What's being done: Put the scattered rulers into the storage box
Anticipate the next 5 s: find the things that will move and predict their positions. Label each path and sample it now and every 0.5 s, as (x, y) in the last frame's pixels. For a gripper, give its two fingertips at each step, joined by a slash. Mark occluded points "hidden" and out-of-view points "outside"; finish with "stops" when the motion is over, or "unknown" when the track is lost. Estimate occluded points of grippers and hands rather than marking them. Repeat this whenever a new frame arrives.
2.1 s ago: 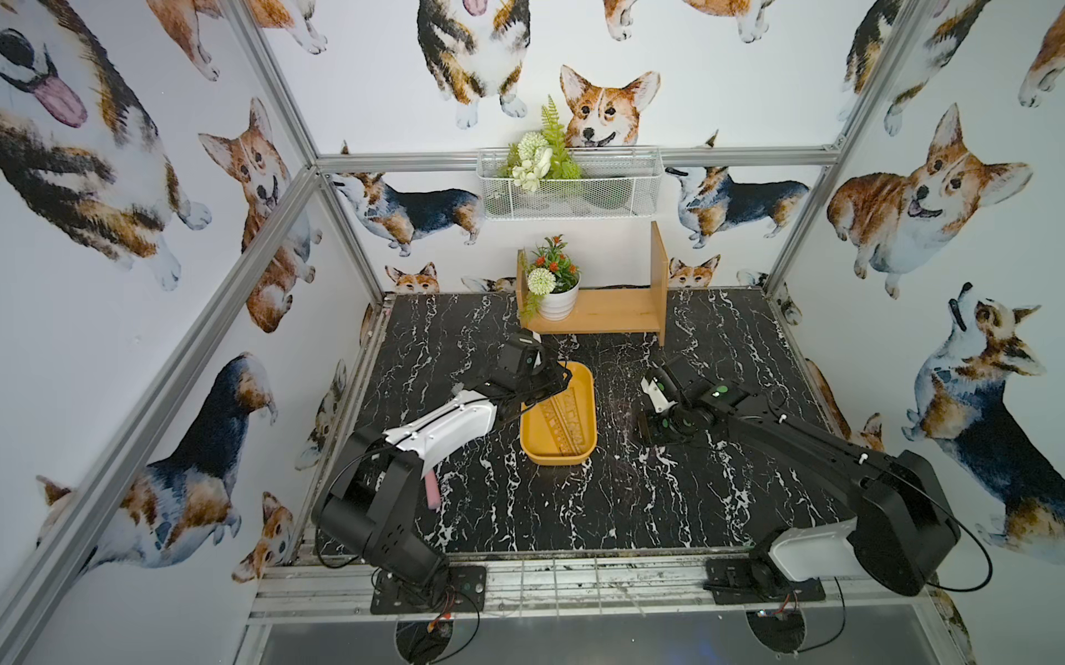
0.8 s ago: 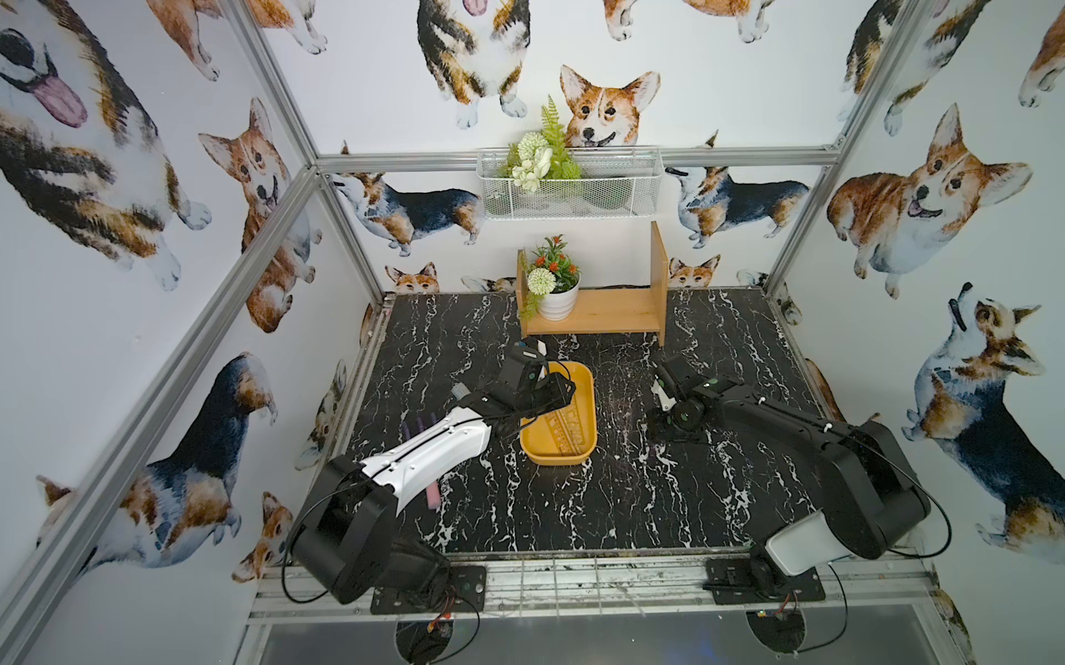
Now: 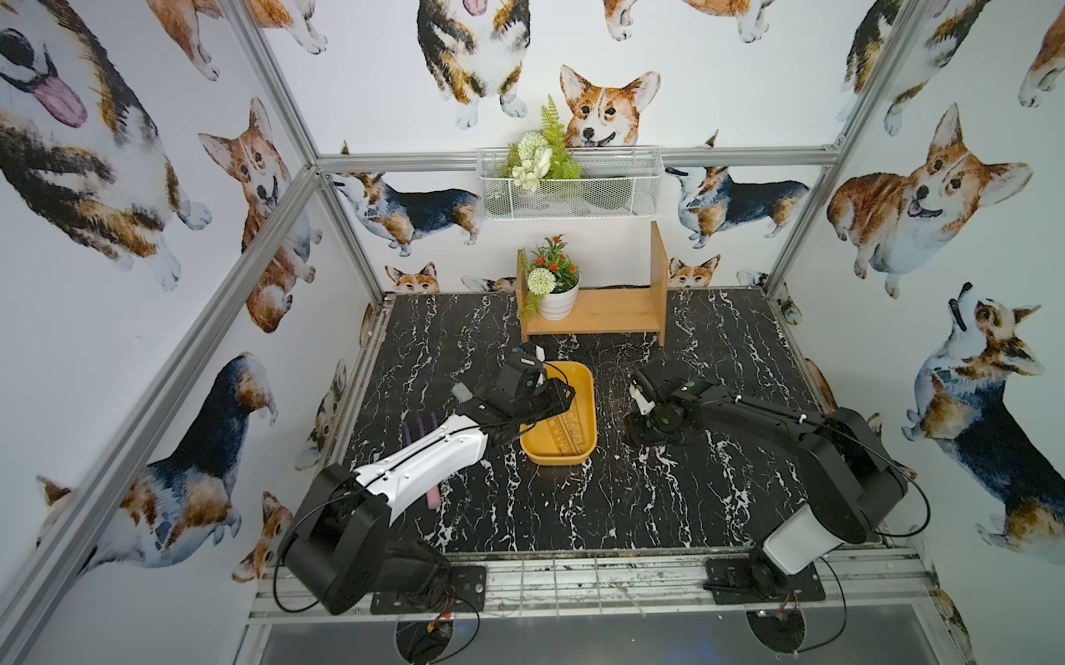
right gripper: (629, 441)/(627, 424) (628, 452)/(627, 435) (642, 449)/(641, 433) (648, 435)/(646, 419) (643, 438)/(642, 421) (645, 447)/(643, 431) (651, 447)/(649, 431) (646, 433)/(645, 416) (646, 424)/(645, 408) (652, 429)/(651, 414) (652, 437)/(650, 422)

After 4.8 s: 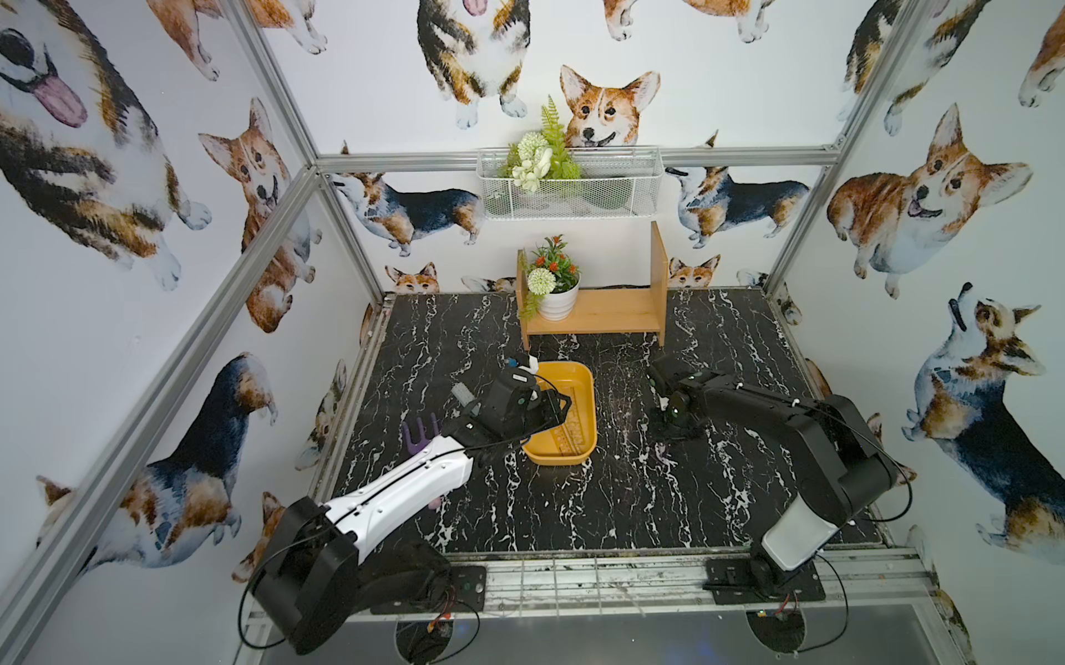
left gripper: (564, 419)/(564, 406) (564, 421)/(564, 406) (564, 422)/(564, 407) (564, 422)/(564, 407) (573, 423)/(573, 408) (597, 426)/(597, 411) (629, 434)/(629, 419) (638, 439)/(638, 424) (646, 443)/(646, 428) (651, 444)/(651, 430) (654, 443)/(654, 431)

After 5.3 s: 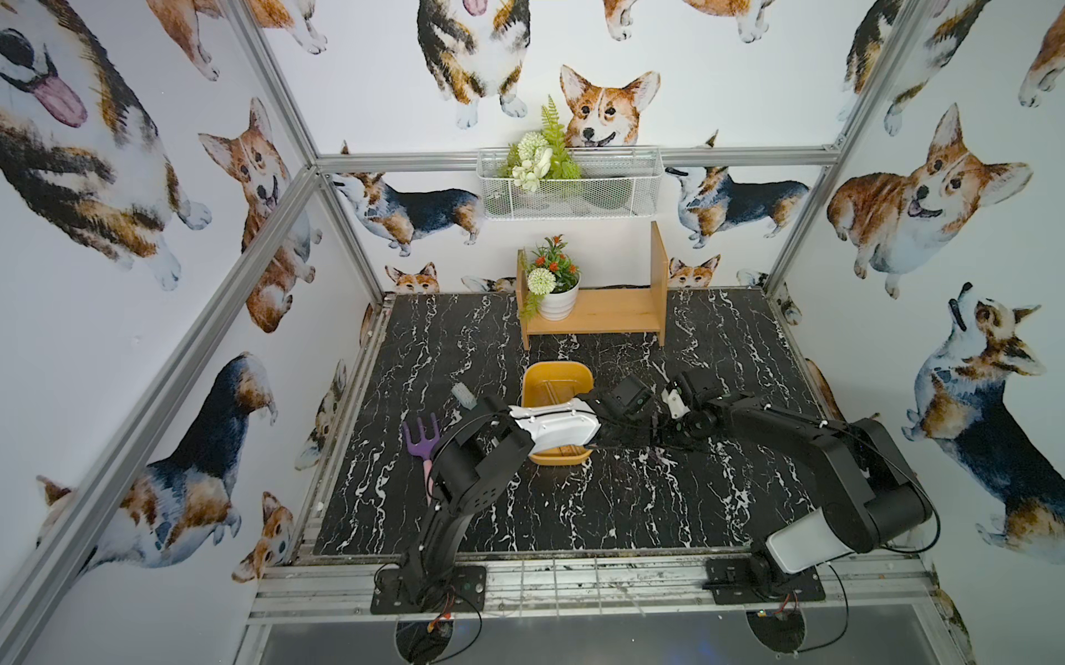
yellow storage box: (559, 412) (559, 412) (559, 412) (559, 412) (559, 412) (559, 412) (555, 412) (532, 409) stops
translucent pink ruler: (657, 434) (663, 423) (654, 408) (609, 398) (567, 404) (552, 420) (547, 420) (529, 417) (529, 417) hidden hidden
left gripper: (654, 441)/(654, 432) (659, 432)/(659, 423) (649, 418)/(649, 408) (603, 405)/(603, 395) (562, 405)/(562, 393) (550, 413)/(550, 396) (535, 417)/(535, 399) (521, 426)/(522, 407) (529, 422)/(531, 404) (555, 426)/(556, 409) (566, 430)/(566, 414)
right gripper: (661, 442)/(659, 429) (672, 432)/(670, 415) (678, 419)/(677, 401) (660, 416)/(658, 397) (622, 416)/(621, 398) (593, 416)/(593, 401) (565, 416)/(569, 403) (546, 412)/(551, 399) (587, 406)/(586, 389) (620, 411)/(617, 396) (623, 413)/(619, 398)

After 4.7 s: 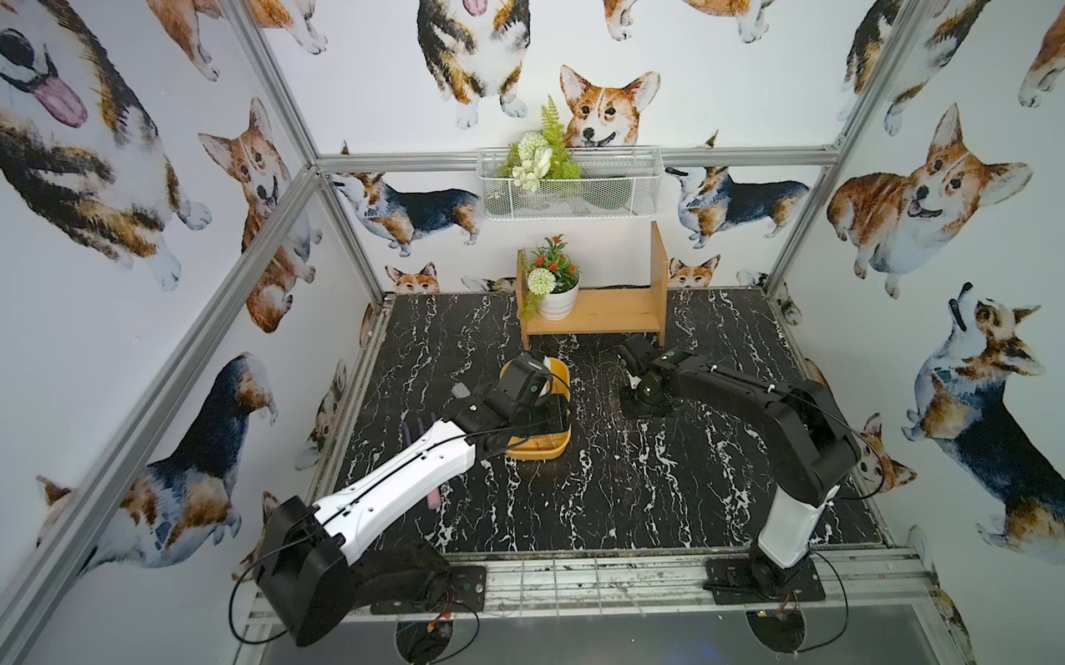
left gripper: (564, 427)/(564, 411) (567, 432)/(567, 416) (567, 435)/(567, 418) (570, 436)/(570, 419) (581, 436)/(581, 419) (588, 436)/(588, 419) (585, 437)/(585, 420) stops
right gripper: (626, 414)/(622, 399) (621, 412)/(617, 397) (619, 412)/(616, 397) (627, 422)/(624, 407) (644, 420)/(640, 405) (648, 416)/(645, 401) (625, 412)/(622, 397) (625, 414)/(622, 399) (621, 411)/(617, 396) (621, 413)/(617, 398) (626, 421)/(623, 406)

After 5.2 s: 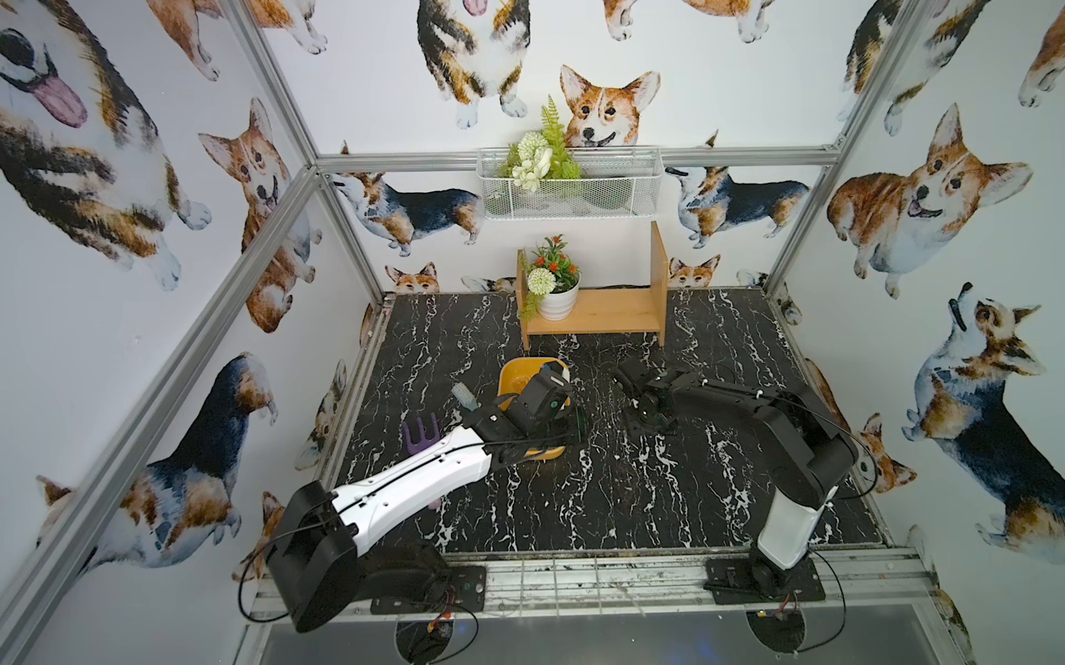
left gripper: (582, 442)/(582, 426) (602, 441)/(602, 424) (610, 439)/(610, 422) (616, 443)/(616, 426) (616, 448)/(616, 431) (620, 451)/(620, 434) (628, 450)/(628, 433) (630, 445)/(630, 429) (637, 440)/(637, 427) (641, 436)/(641, 426) (642, 426)/(642, 416)
right gripper: (631, 427)/(627, 412) (640, 433)/(636, 418) (636, 424)/(634, 409) (634, 424)/(632, 411) (632, 427)/(631, 414) (633, 425)/(631, 414) (638, 424)/(636, 413) (641, 426)/(639, 414) (644, 426)/(643, 413) (651, 426)/(649, 410) (661, 419)/(659, 402)

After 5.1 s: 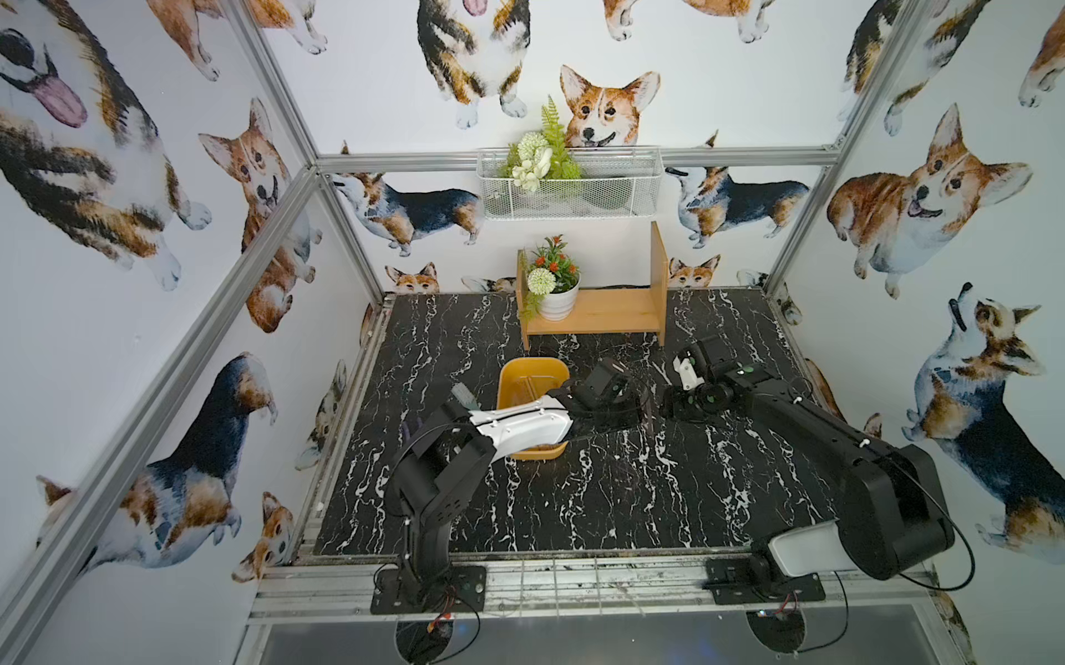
translucent pink ruler: (647, 407) (605, 401) (557, 404) (539, 422) (536, 421) hidden hidden hidden hidden hidden hidden
left gripper: (642, 422)/(642, 412) (600, 411)/(600, 401) (556, 411)/(556, 400) (543, 421)/(543, 406) (541, 412)/(541, 396) (555, 421)/(555, 404) (566, 428)/(566, 411) (567, 429)/(567, 413) (572, 431)/(572, 414) (583, 431)/(583, 415) (595, 432)/(595, 415)
right gripper: (664, 417)/(662, 399) (648, 423)/(646, 405) (625, 434)/(624, 416) (612, 452)/(611, 434) (616, 474)/(612, 456) (618, 478)/(614, 460) (618, 483)/(614, 465) (611, 485)/(608, 468) (611, 479)/(608, 463) (622, 459)/(619, 443) (632, 439)/(630, 423)

